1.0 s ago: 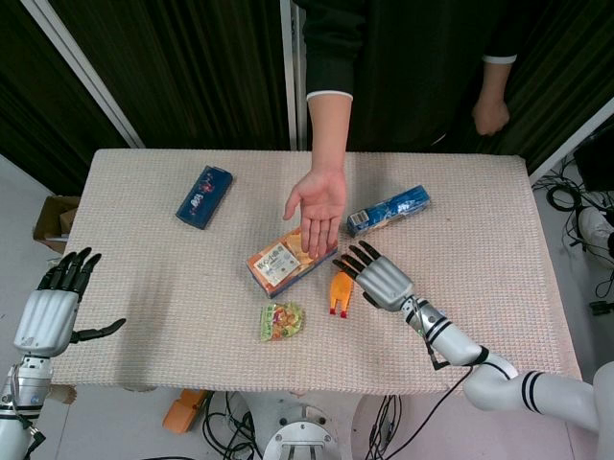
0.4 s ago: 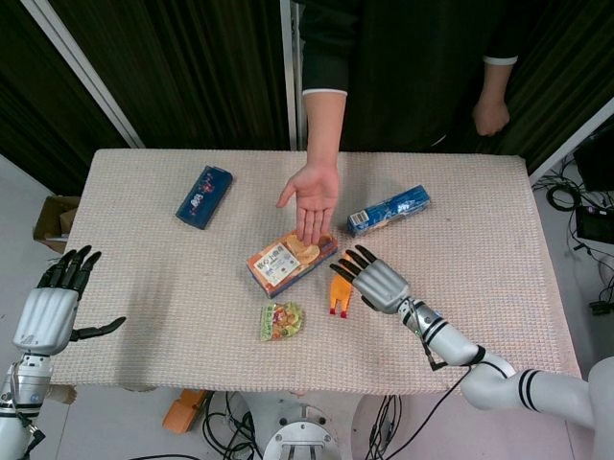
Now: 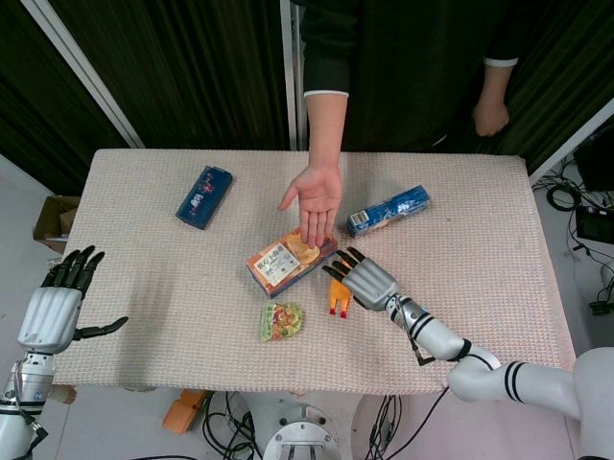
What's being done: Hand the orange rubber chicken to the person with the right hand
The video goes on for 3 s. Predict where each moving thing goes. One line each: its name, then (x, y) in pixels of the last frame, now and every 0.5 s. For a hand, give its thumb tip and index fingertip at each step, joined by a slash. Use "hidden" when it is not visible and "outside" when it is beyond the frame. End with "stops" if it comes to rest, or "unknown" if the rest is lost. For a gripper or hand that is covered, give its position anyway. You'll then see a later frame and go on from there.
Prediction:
orange rubber chicken: (342, 286) (343, 292) (359, 276) (331, 225) (317, 205) stops
left robot hand: (128, 318)/(104, 252) (123, 317)/(97, 252) (125, 318)/(100, 252) (119, 318)/(94, 253) (114, 318)/(88, 252) stops
right robot hand: (353, 295)/(322, 267) (347, 292)/(333, 277) (359, 268)/(341, 249) (334, 220)/(321, 199) (323, 203)/(307, 172) (367, 233)/(344, 183) (435, 272)/(413, 217)
human hand on the left: (280, 209)/(304, 242) (279, 208)/(302, 241) (286, 212)/(310, 243) (288, 215)/(314, 245) (285, 214)/(314, 243) (285, 213)/(318, 242) (287, 213)/(319, 241)

